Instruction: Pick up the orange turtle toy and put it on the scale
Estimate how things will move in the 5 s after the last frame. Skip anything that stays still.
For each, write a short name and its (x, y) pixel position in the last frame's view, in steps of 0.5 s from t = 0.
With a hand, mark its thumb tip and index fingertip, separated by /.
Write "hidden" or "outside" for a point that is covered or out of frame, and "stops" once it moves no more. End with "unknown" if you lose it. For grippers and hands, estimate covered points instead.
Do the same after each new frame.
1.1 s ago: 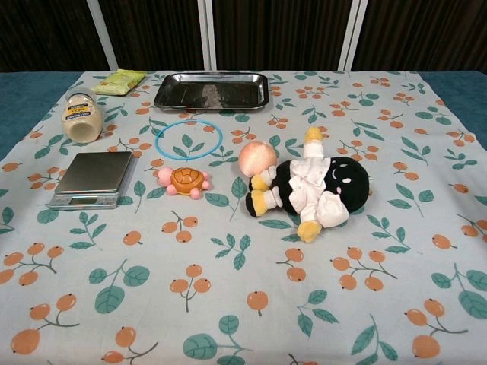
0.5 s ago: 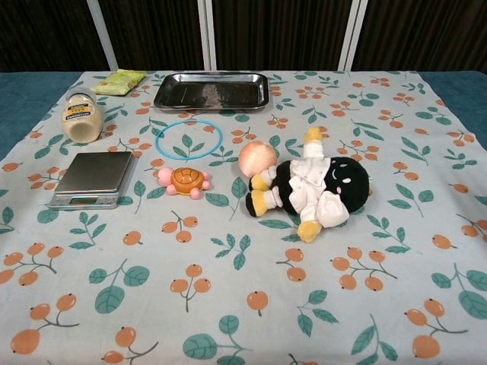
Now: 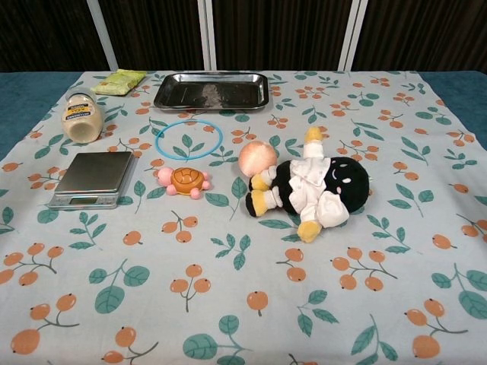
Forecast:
robot hand: outside outside outside (0, 202)/(23, 169) (0, 213)/(39, 184) (0, 218)/(47, 193) (3, 219)/(52, 196) (6, 220)/(56, 197) (8, 221)/(57, 199) stops

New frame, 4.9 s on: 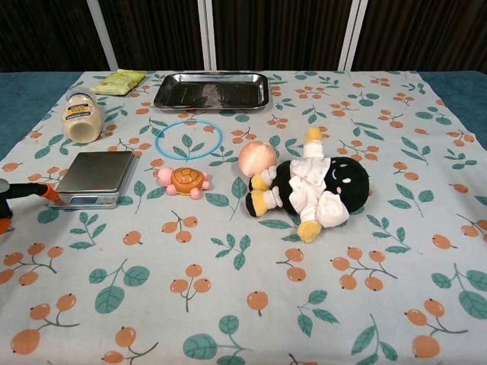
orange and pink turtle toy: (184, 181) (184, 181) (184, 181) (184, 181) (184, 181) (184, 181) (183, 181) (181, 181) (165, 160) (117, 138) (84, 147)
robot hand: (9, 222)/(59, 200) (9, 217)/(59, 191) (23, 184)/(73, 138) (91, 151)/(146, 74) (145, 172)/(198, 109) (164, 192)/(213, 139) (174, 195)/(215, 155) (181, 193)/(212, 165) (170, 171)/(196, 148) (124, 149)/(151, 127) (89, 159)/(119, 135)

